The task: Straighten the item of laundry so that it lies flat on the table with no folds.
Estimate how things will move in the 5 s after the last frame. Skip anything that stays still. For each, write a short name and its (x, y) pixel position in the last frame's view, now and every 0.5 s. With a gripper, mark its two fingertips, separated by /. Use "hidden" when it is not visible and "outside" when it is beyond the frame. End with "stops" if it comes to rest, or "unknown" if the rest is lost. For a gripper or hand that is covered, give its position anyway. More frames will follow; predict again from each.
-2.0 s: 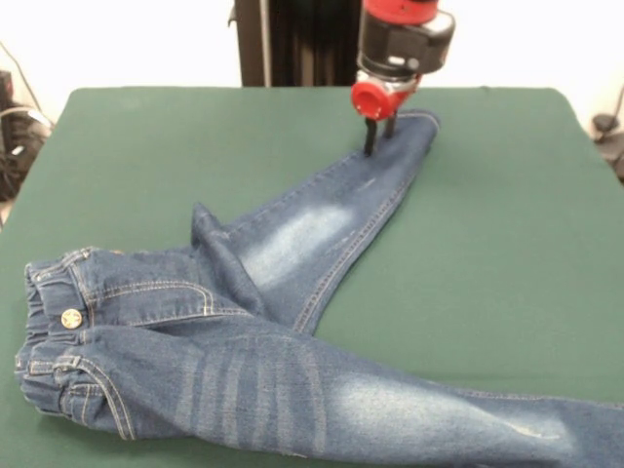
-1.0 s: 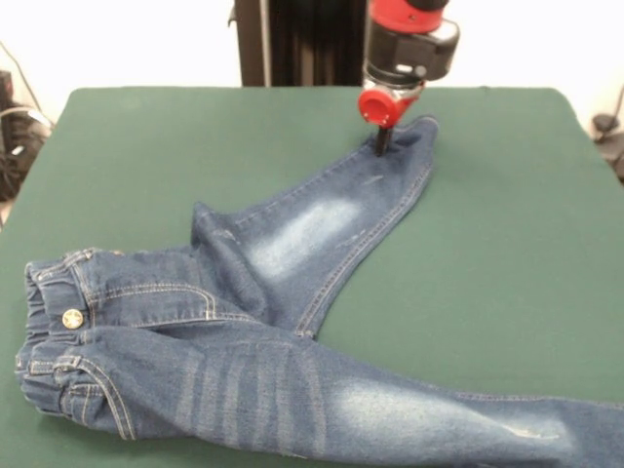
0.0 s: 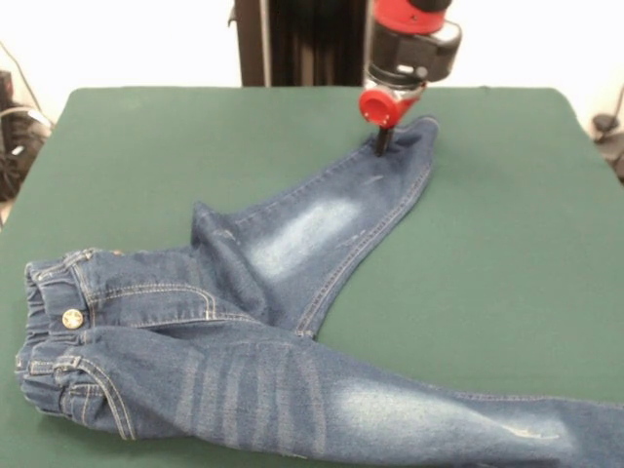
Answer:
blue denim jeans: (288, 334) (288, 334) (288, 334) (291, 334) (295, 334) (301, 334) (306, 335) (308, 337) (311, 338) (319, 339) (329, 338)
gripper: (378, 152)/(378, 152) (378, 152)/(378, 152) (378, 152)/(378, 152) (380, 152)/(380, 152) (420, 160)/(420, 160) (441, 164)/(441, 164) (454, 179)/(454, 179) (472, 200)/(472, 200) (485, 212)/(485, 212) (518, 211)/(518, 211) (555, 206)/(555, 206)

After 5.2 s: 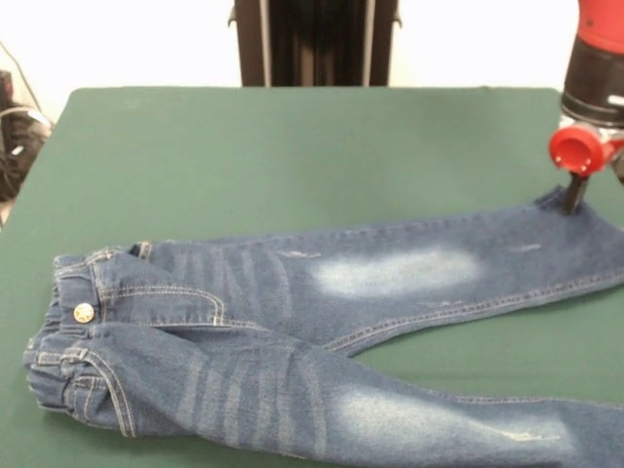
gripper: (566, 209)/(566, 209) (563, 218)/(579, 202) (544, 224)/(562, 208) (419, 230)/(446, 216) (279, 206)/(311, 195) (186, 180)/(220, 169) (170, 165)/(202, 153) (165, 168)/(197, 156) (136, 166)/(168, 154) (90, 181)/(124, 168) (57, 193)/(92, 180)

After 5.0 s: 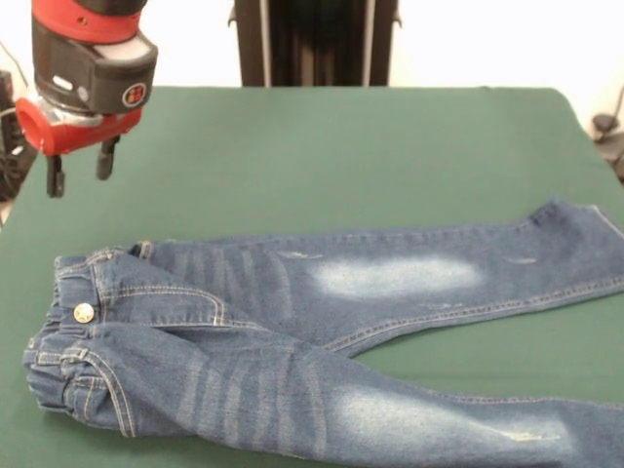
gripper: (57, 195)/(92, 181) (70, 220)/(104, 206) (102, 246)/(136, 229) (114, 267)/(148, 249) (113, 275)/(148, 257) (127, 289)/(157, 272) (148, 281)/(148, 281) (159, 266)/(159, 266) (186, 231)/(186, 231) (172, 242)/(172, 242) (171, 243)/(171, 243)

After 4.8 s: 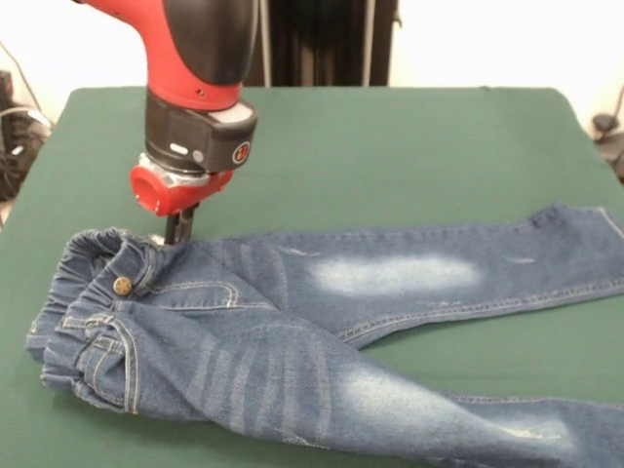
gripper: (171, 245)/(171, 245) (170, 242)/(170, 242) (171, 236)/(171, 236) (173, 226)/(173, 226) (176, 221)/(176, 221) (176, 220)/(176, 220) (156, 221)/(181, 208) (158, 213)/(183, 200) (155, 148)/(179, 133) (100, 118)/(129, 103) outside/(32, 117)

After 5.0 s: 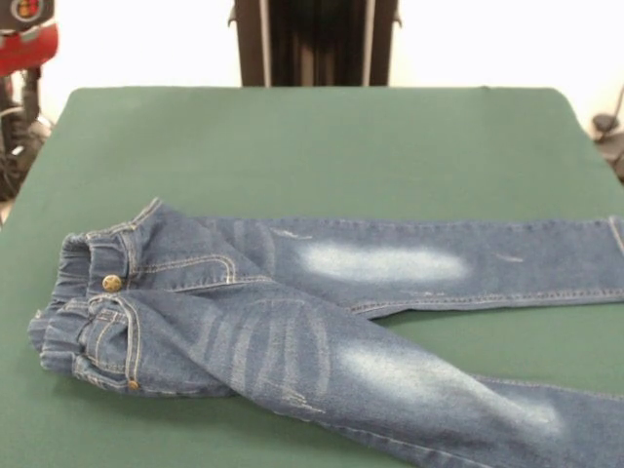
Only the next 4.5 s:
gripper: outside/(20, 121) outside outside/(7, 196) outside/(40, 240) (22, 304)/(68, 281) (30, 331)/(75, 303) (61, 343)/(105, 312) (112, 293)/(151, 262) (89, 221)/(130, 194) (53, 199)/(95, 173)

